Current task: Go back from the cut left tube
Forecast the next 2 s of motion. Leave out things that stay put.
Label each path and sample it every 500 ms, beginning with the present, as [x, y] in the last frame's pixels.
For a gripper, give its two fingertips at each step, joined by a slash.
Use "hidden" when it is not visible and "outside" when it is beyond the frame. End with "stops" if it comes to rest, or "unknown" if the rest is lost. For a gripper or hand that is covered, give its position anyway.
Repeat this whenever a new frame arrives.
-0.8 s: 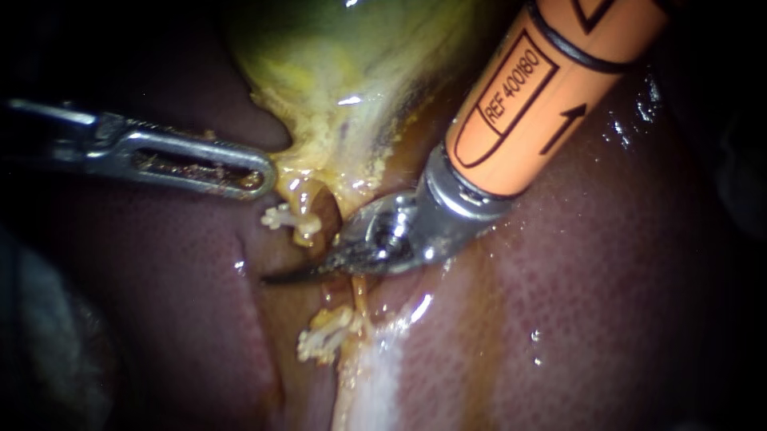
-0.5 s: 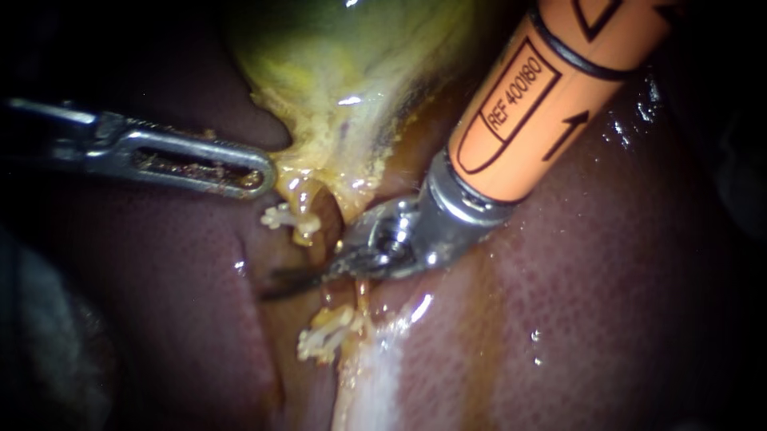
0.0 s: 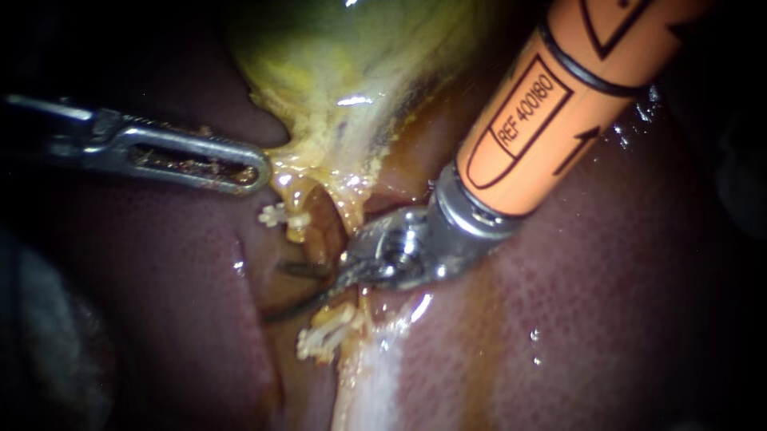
left gripper: [270, 165]/[266, 177] [267, 165]/[264, 177] [280, 173]/[276, 185] [292, 181]/[288, 193] [304, 189]/[301, 201]
right gripper: [278, 266]/[265, 320] [351, 254]/[360, 327] [405, 238]/[413, 311] [458, 223]/[466, 296] [512, 207]/[519, 280]

